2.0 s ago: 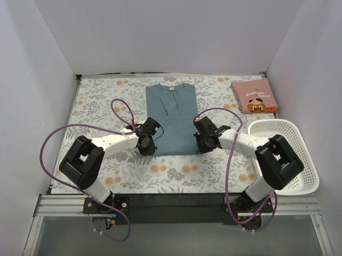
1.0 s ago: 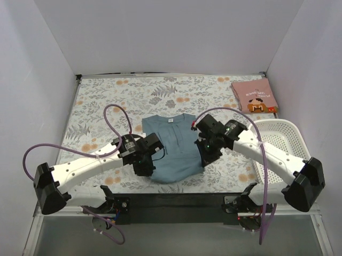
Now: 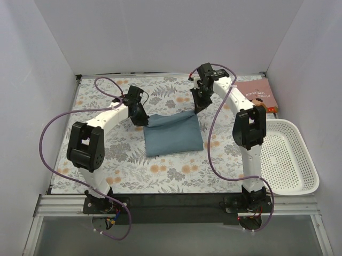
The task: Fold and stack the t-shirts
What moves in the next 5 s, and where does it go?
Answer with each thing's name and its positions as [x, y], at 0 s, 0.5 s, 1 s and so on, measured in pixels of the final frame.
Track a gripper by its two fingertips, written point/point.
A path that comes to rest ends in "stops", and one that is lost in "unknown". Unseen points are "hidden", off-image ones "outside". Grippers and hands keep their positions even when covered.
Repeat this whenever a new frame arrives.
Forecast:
robot's left gripper: [146, 125]/[147, 124] [141, 127]/[147, 123] [147, 125]/[156, 120] [147, 120]/[152, 116] [144, 119]/[151, 111] [149, 149]/[155, 143] [141, 140]/[150, 132] [179, 137]/[192, 143] [192, 144]/[200, 152] [195, 146]/[196, 147] [192, 142]/[194, 143]
robot's right gripper: [196, 113]/[196, 113] [194, 114]/[197, 113] [189, 113]/[192, 112] [181, 112]/[184, 113] [187, 110]/[189, 111] [186, 144]/[188, 145] [192, 133]/[195, 134] [214, 122]/[230, 123] [222, 130]/[239, 131] [220, 133]/[237, 134] [211, 127]/[224, 133]

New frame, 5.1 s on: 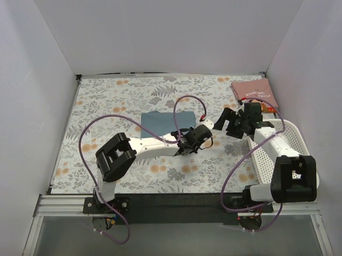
blue t-shirt: [170, 132] [170, 132] [171, 132] [181, 128] [207, 114] [231, 102] [244, 95] [249, 96] [253, 97] stops
robot's left gripper: [192, 143]/[194, 144] [193, 140]/[194, 141] [193, 141]/[194, 142] [180, 127]/[197, 133] [123, 122]/[142, 120] [118, 122]/[137, 119] [120, 123]/[139, 121] [121, 124]/[140, 122] [122, 120]/[141, 116] [107, 125]/[126, 116] [110, 141]/[127, 133]
robot's right gripper: [212, 127]/[225, 133] [195, 127]/[204, 134] [184, 133]/[187, 135] [193, 132]/[193, 132] [226, 101]/[226, 101] [255, 90]/[255, 90] [267, 84]/[267, 84] [267, 90]/[279, 89] [270, 74]/[293, 78] [260, 123]/[284, 125] [252, 135]/[274, 136]

